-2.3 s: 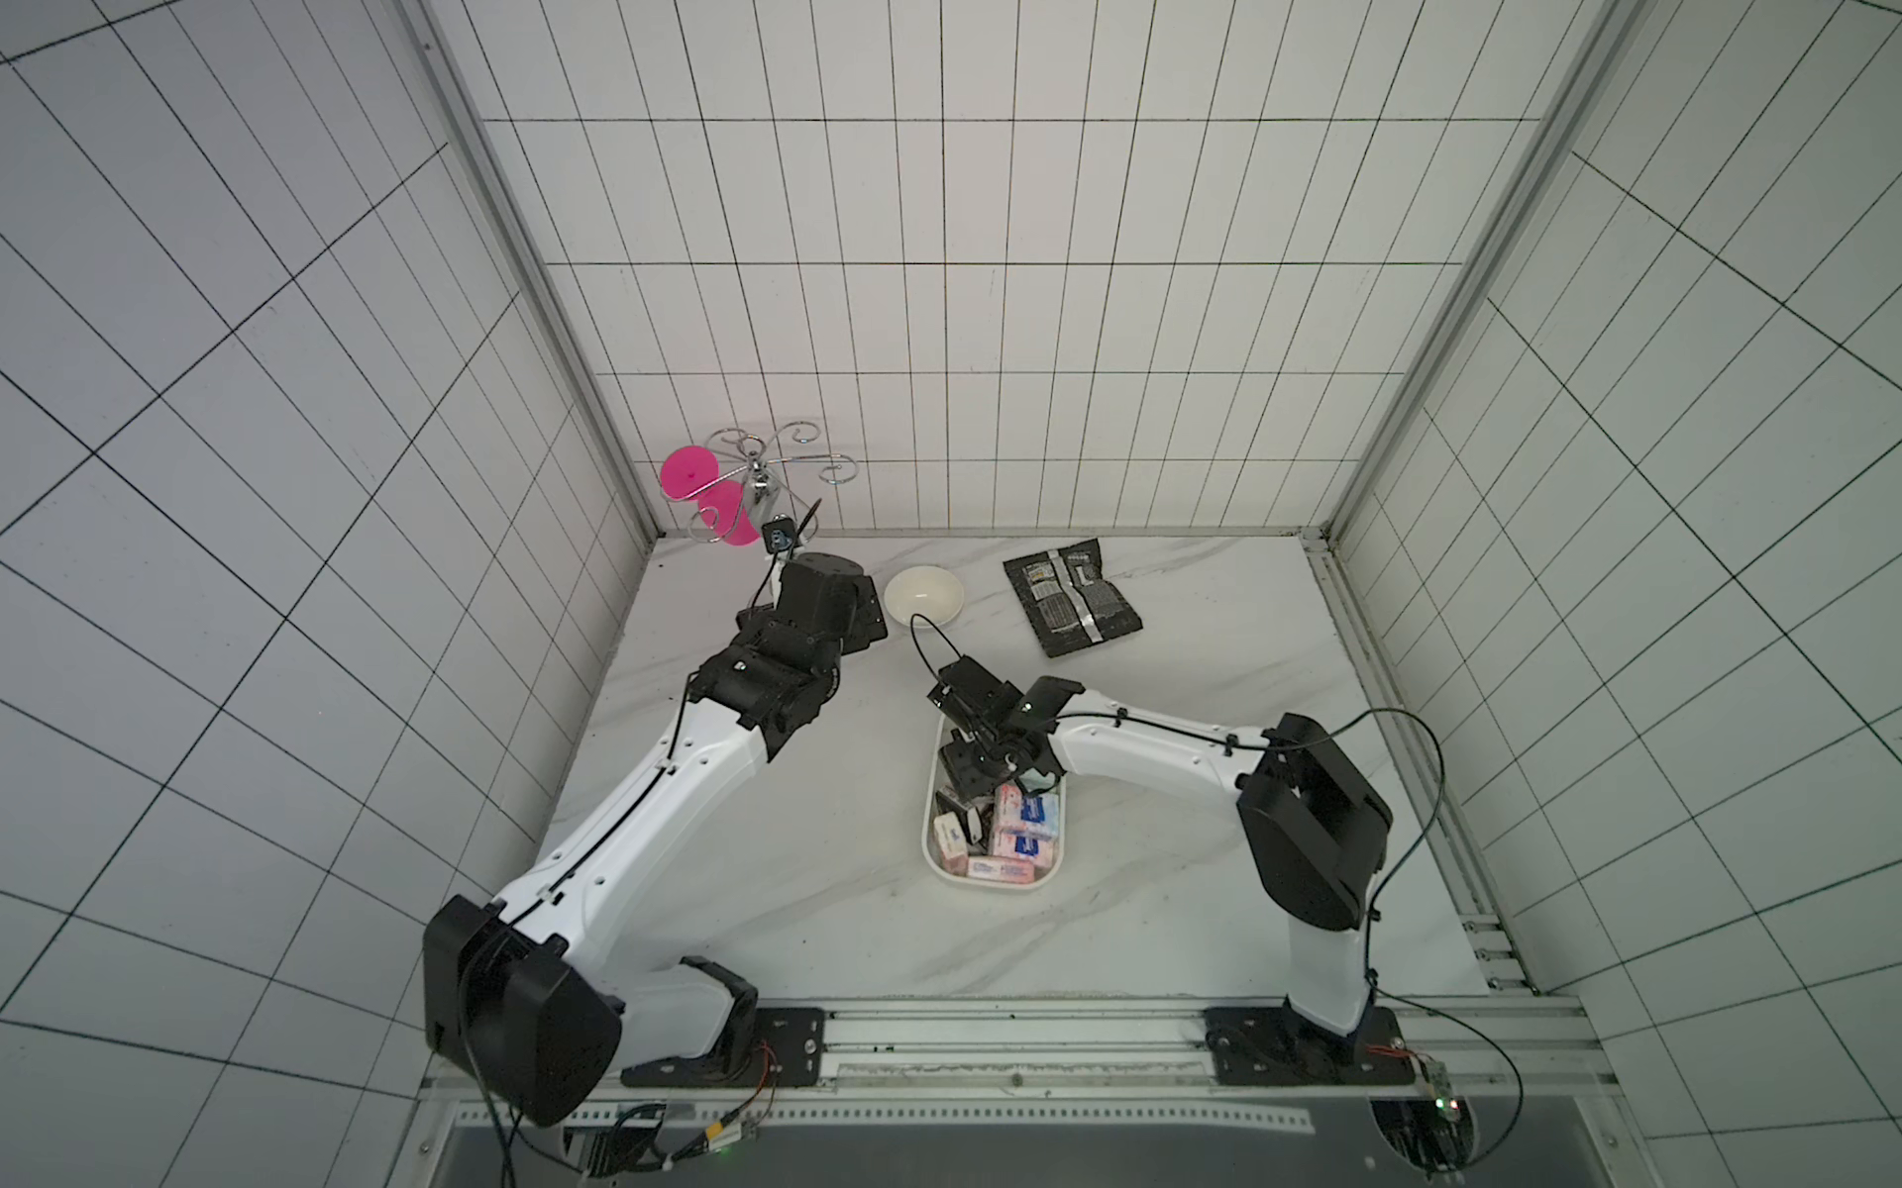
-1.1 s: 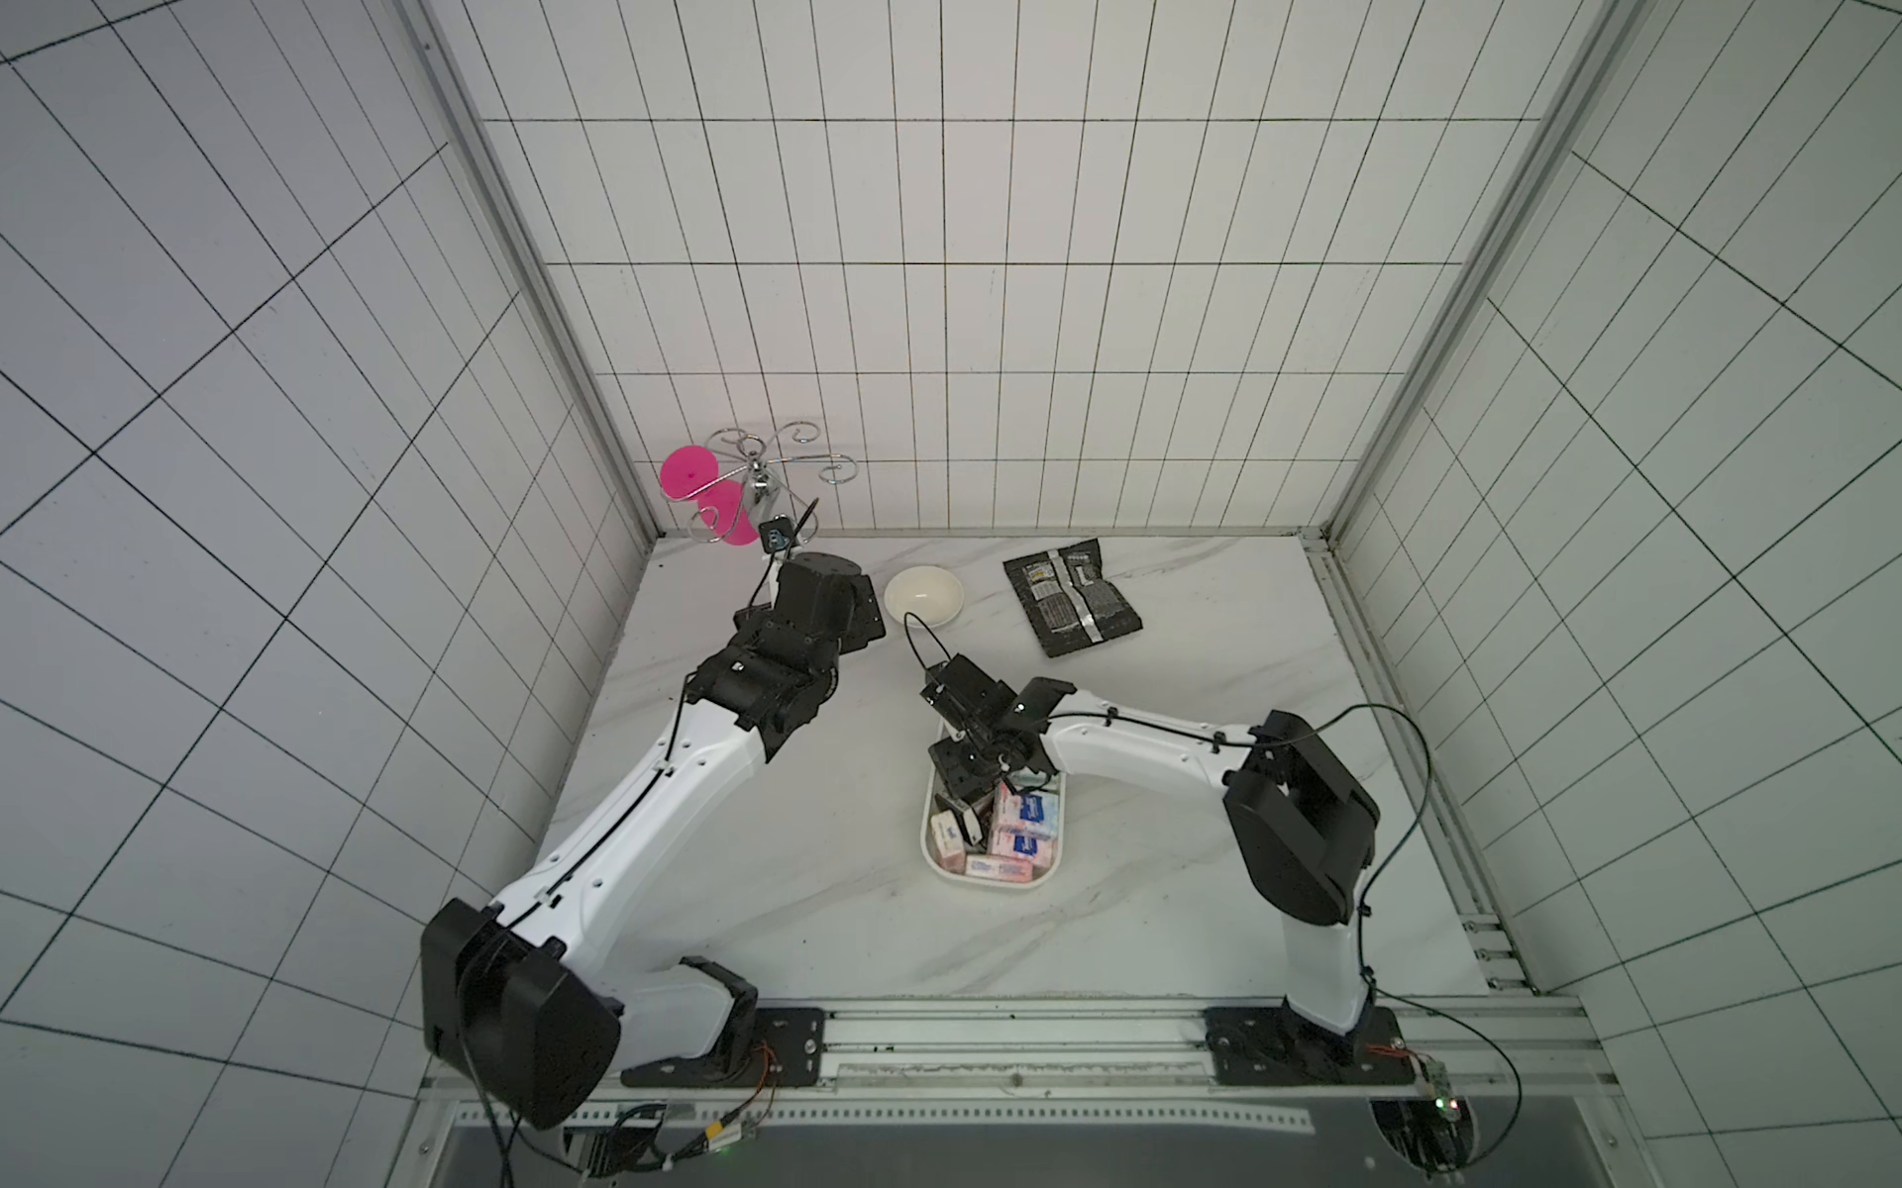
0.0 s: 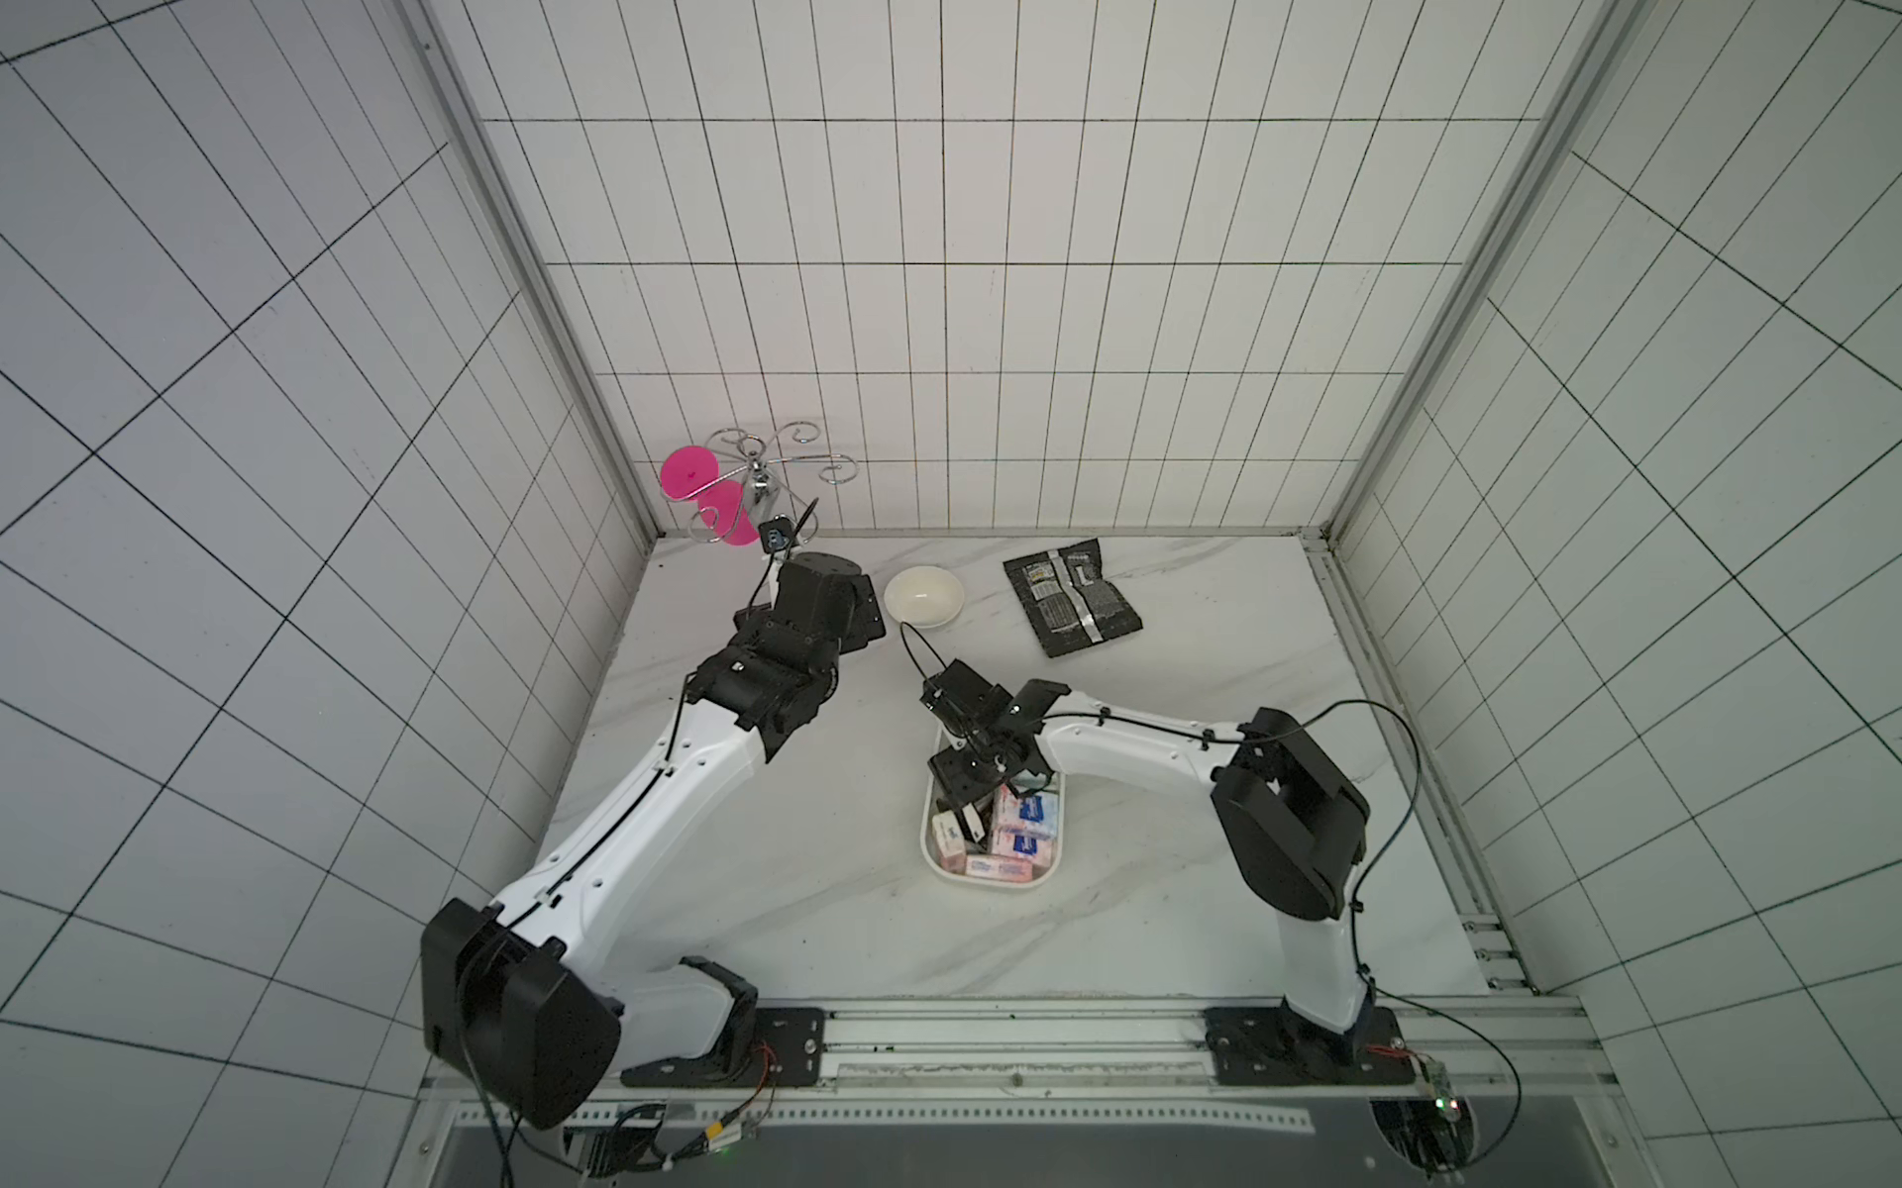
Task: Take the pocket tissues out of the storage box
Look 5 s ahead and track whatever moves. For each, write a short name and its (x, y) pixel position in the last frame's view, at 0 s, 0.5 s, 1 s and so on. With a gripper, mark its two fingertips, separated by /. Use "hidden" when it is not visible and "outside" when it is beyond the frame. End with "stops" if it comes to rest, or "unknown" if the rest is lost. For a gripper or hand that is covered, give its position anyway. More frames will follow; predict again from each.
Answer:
black tissue pack: (960, 784) (960, 769) (1007, 719) (1138, 715) (1216, 731) (1205, 737) stops
right gripper: (948, 790)/(966, 802) (951, 778)/(969, 790) (996, 722)/(1013, 734) (1126, 716)/(1143, 728) (1201, 725)/(1218, 737) stops

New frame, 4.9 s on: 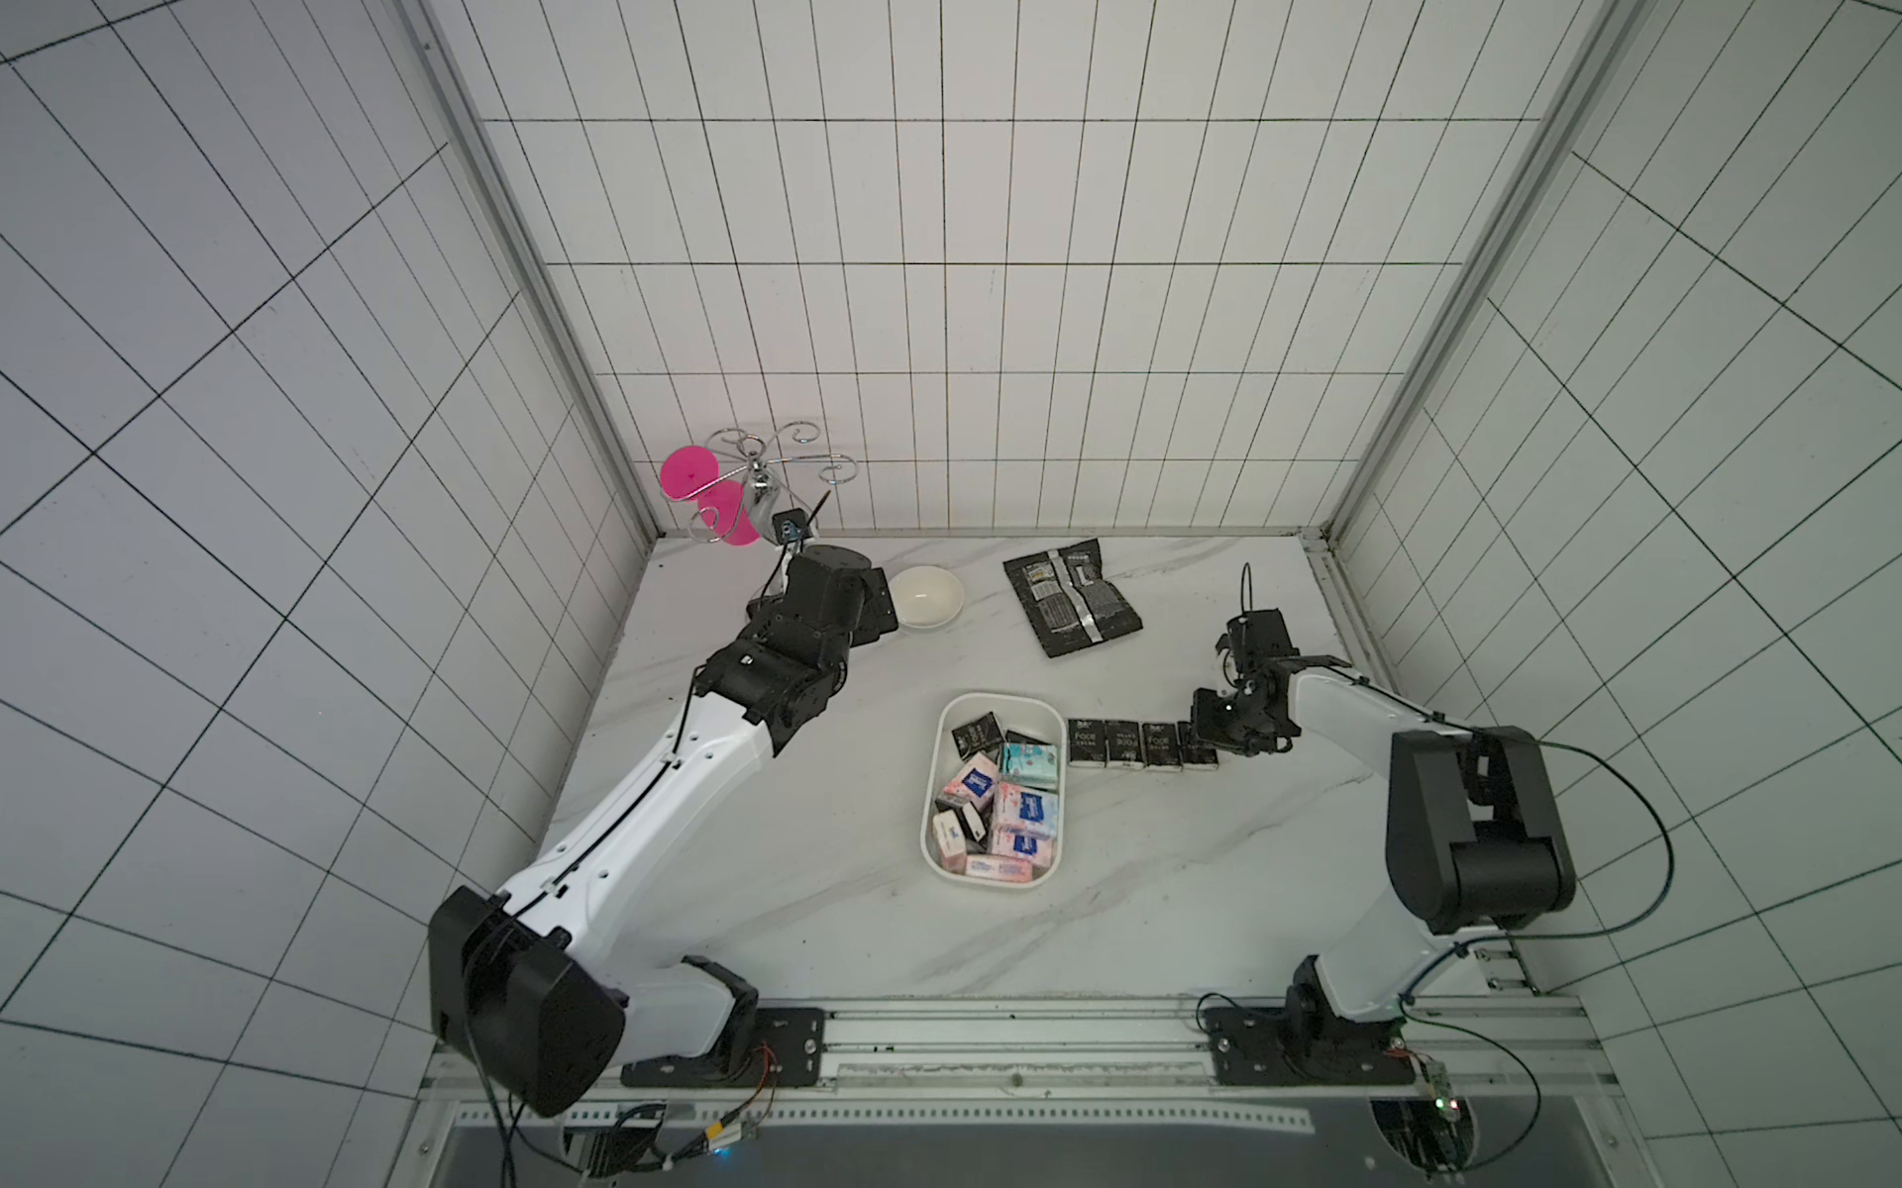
black tissue pack: (978, 734) (978, 734) (978, 734) (978, 734) (978, 734) (974, 735) (963, 740) (950, 742) (952, 723) (1050, 683) (1184, 694)
right gripper: (1198, 725)/(1216, 742) (1195, 721)/(1211, 739) (1119, 713)/(1134, 733) (1026, 715)/(1039, 736) (979, 723)/(991, 745) (974, 723)/(988, 748) (968, 725)/(981, 748) (961, 730)/(971, 746) (966, 711)/(975, 726) (1067, 674)/(1072, 689) (1198, 688)/(1198, 703)

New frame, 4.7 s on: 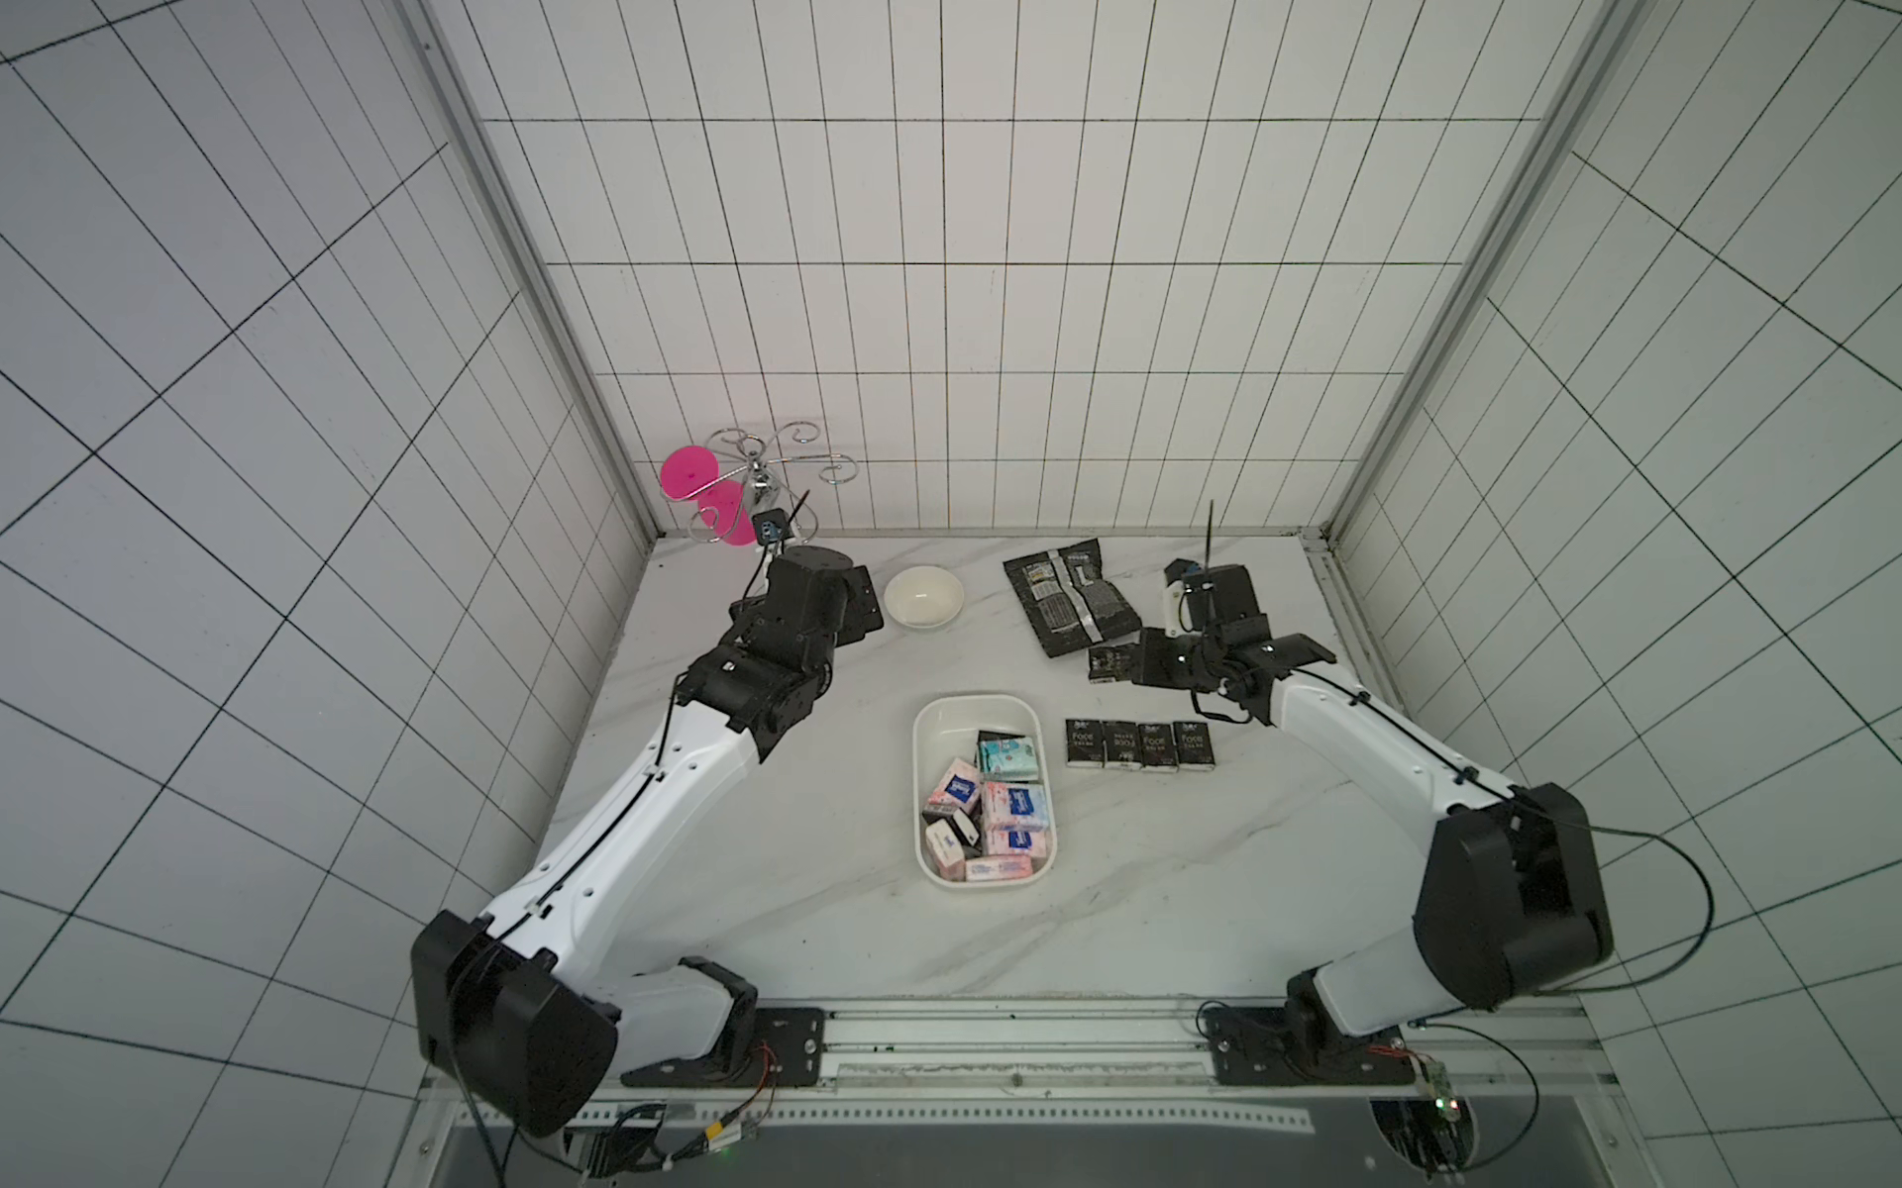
black tissue pack: (1114, 662) (1230, 716) (1245, 733) (1251, 741) (1251, 742) (1251, 742) (1251, 742) (1251, 742) (1245, 742) stops
right gripper: (1132, 656)/(1135, 671) (1242, 710)/(1239, 725) (1255, 723)/(1250, 740) (1272, 720)/(1266, 735) (1281, 712)/(1275, 724) (1274, 711)/(1269, 723) (1269, 710)/(1263, 722) (1266, 719)/(1263, 734) (1263, 716)/(1260, 731) (1263, 723)/(1263, 738) (1251, 729)/(1254, 747)

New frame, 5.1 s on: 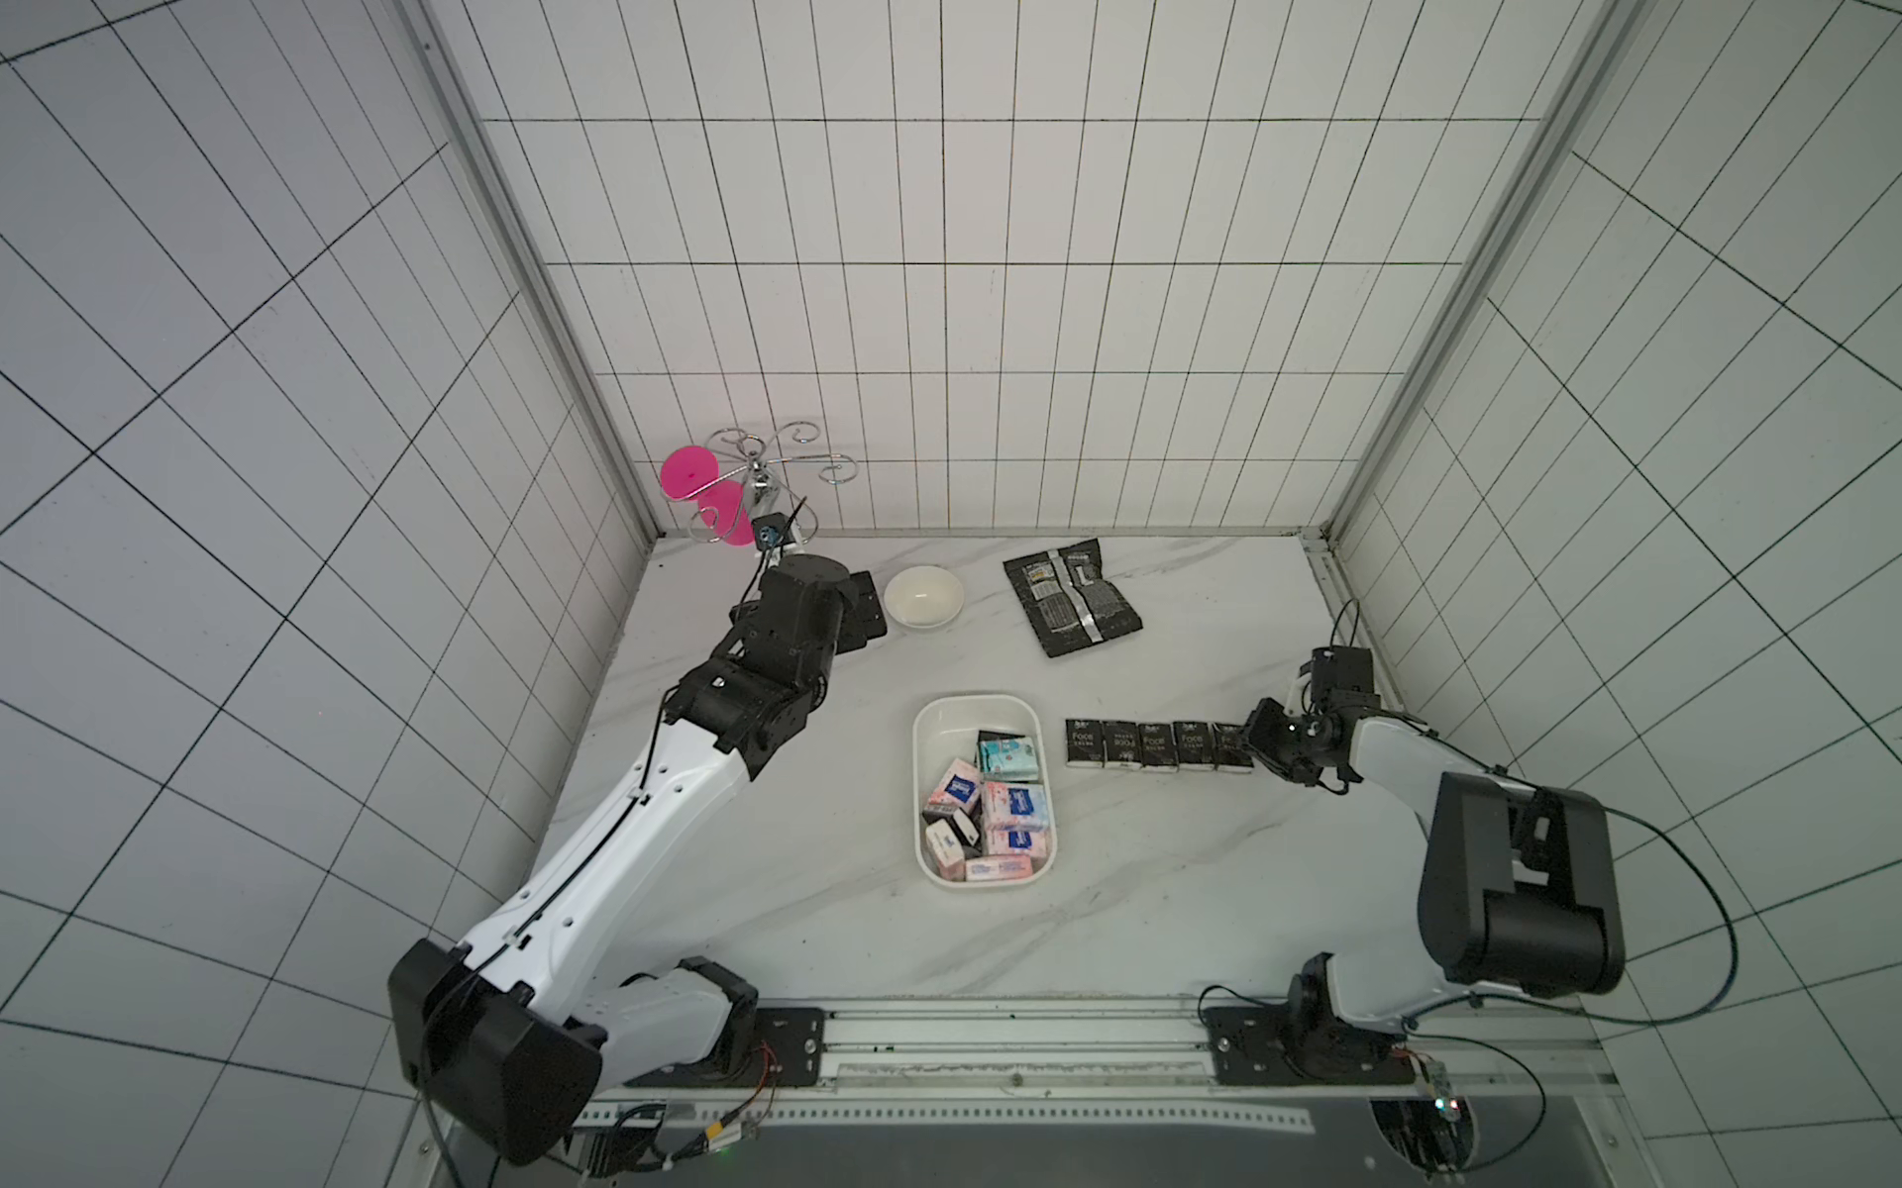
right gripper: (1248, 731)/(1251, 748) (1242, 731)/(1248, 748) (1236, 728)/(1239, 745) (1229, 715)/(1232, 733) (1221, 695)/(1225, 713) (1064, 728)/(1072, 746) (974, 804)/(990, 823) (945, 816)/(970, 838) stops

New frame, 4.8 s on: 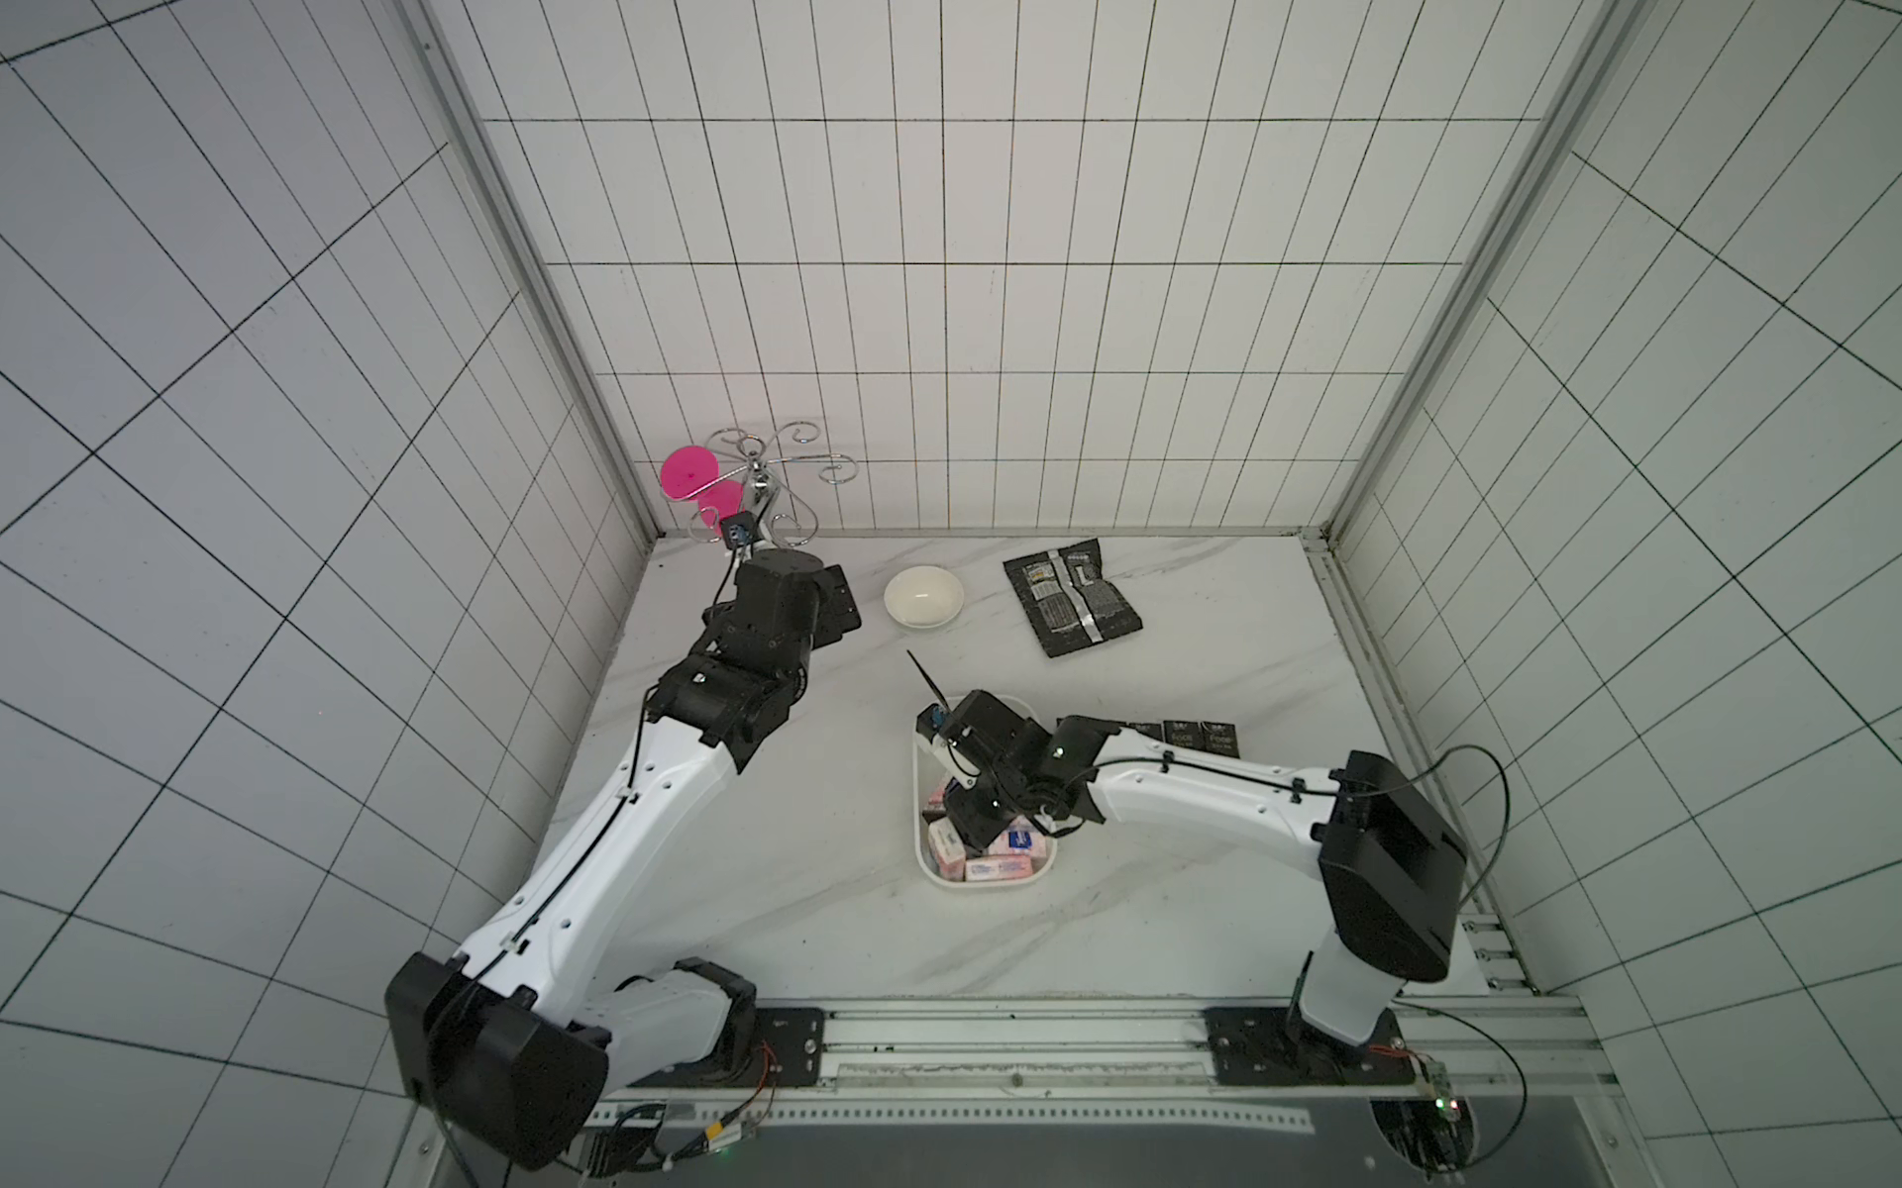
black tissue pack: (966, 832) (966, 832) (966, 832) (1033, 765) (1102, 764) (1100, 811) (1091, 811) (1091, 811) (1112, 805) stops
right gripper: (954, 826)/(975, 832) (954, 826)/(975, 832) (954, 826)/(975, 832) (1029, 771)/(1046, 769) (1102, 776)/(1117, 766) (1100, 823)/(1114, 811) stops

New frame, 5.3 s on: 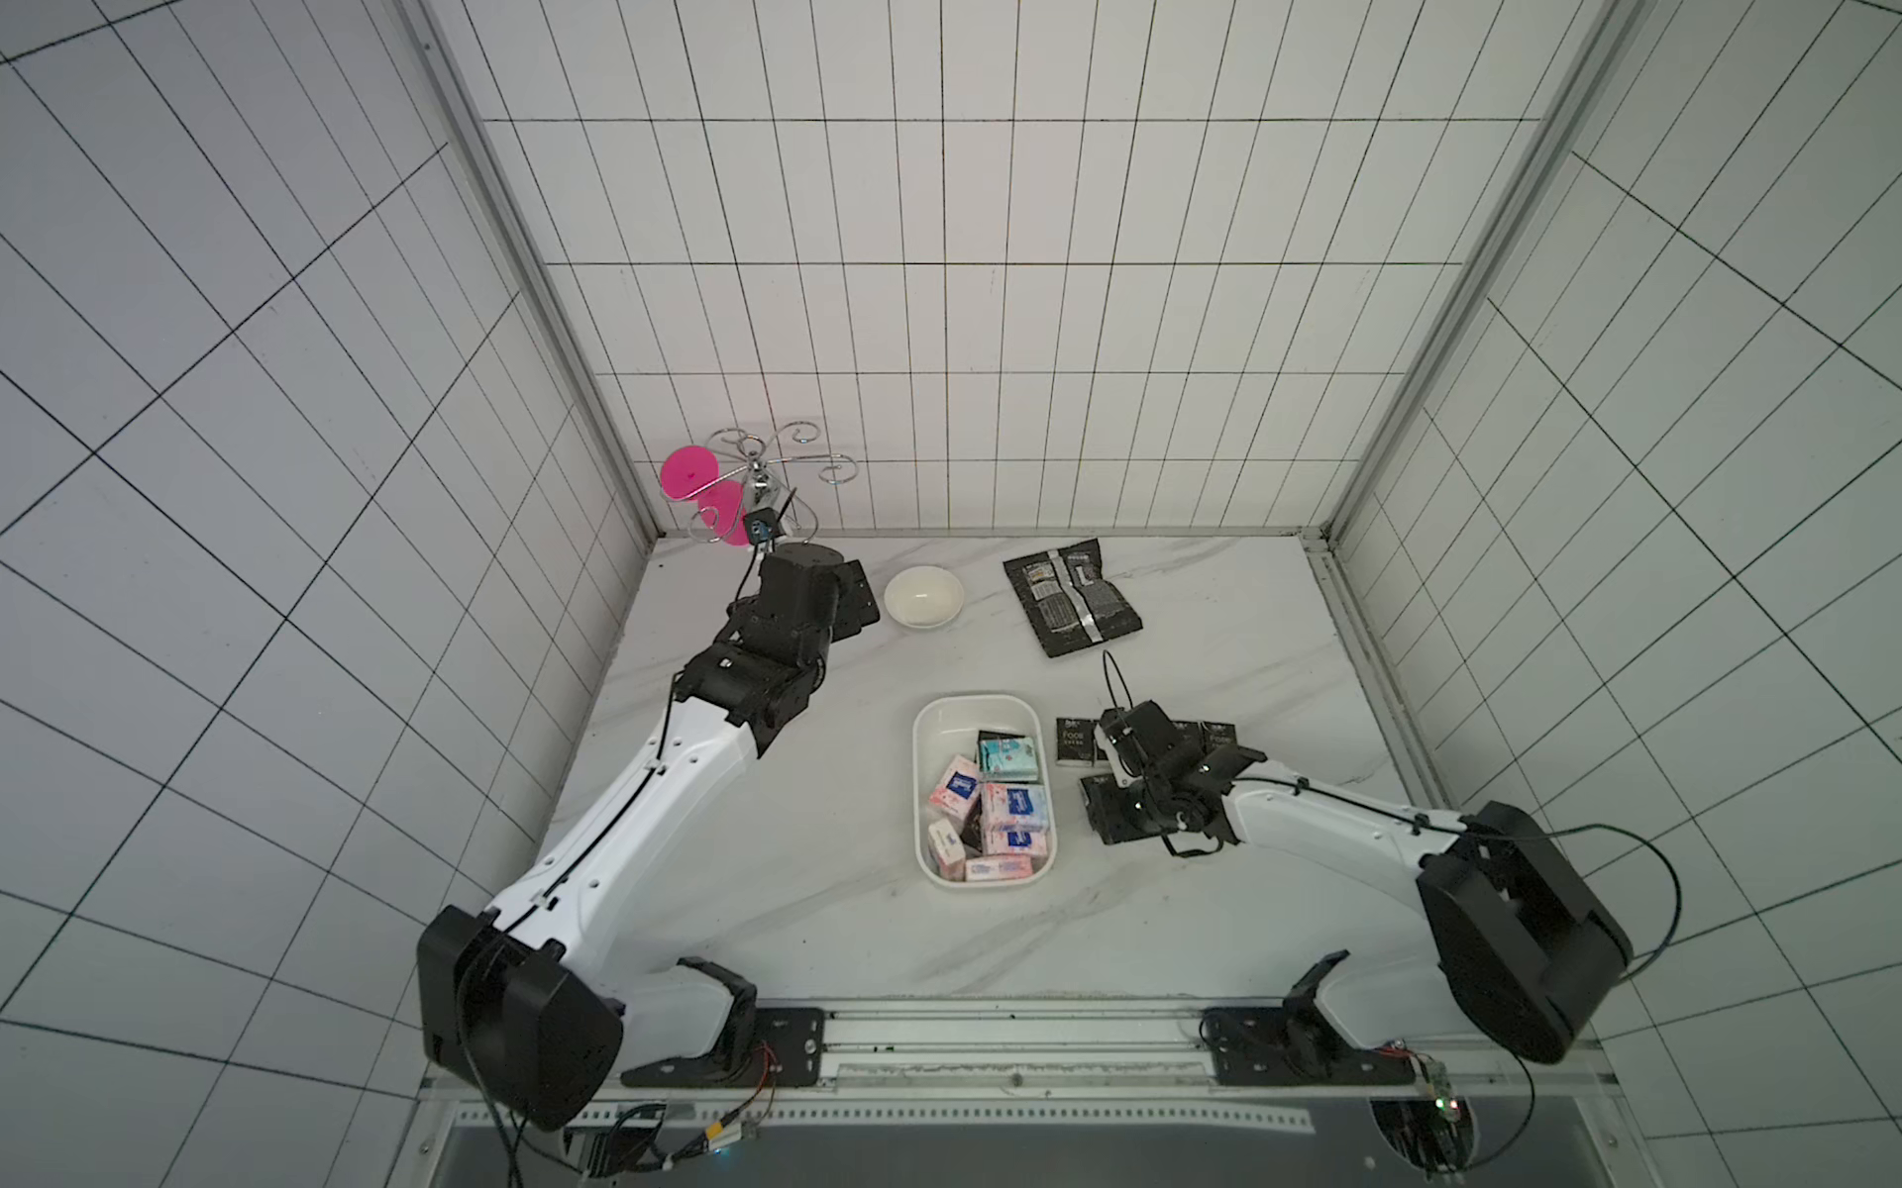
right gripper: (1097, 823)/(1106, 805) (1073, 814)/(1082, 799) (1070, 811)/(1079, 796) (1070, 809)/(1079, 794) (1070, 808)/(1079, 793) (1075, 806)/(1083, 790) (1069, 795)/(1071, 773) (1013, 776)/(1001, 750) (999, 767)/(982, 740) (982, 760)/(964, 735) (964, 754)/(946, 732)

